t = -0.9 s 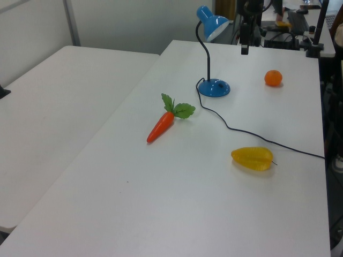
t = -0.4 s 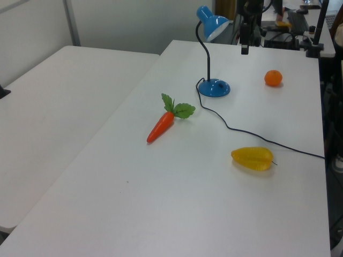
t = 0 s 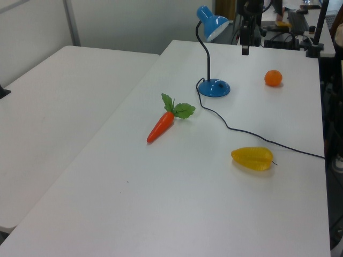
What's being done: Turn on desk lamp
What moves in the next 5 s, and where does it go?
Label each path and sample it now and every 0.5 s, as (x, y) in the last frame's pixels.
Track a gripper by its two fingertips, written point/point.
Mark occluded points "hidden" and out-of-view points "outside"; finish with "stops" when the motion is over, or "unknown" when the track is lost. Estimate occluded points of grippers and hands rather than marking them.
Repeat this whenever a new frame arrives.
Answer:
gripper: (249, 45)/(245, 54) (247, 51)/(247, 51) (245, 52)/(245, 52) (246, 68)/(246, 68) (244, 83)/(244, 83) (234, 86)/(234, 86) (225, 82)/(225, 82) (220, 82)/(220, 82) stops

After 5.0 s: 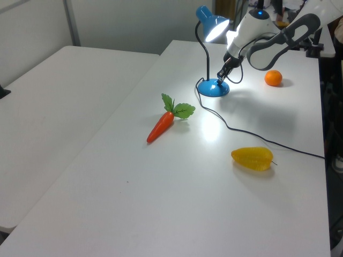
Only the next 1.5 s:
gripper: (219, 83)/(219, 83) (229, 88)/(229, 88) (229, 77)/(229, 77) (242, 51)/(241, 54)

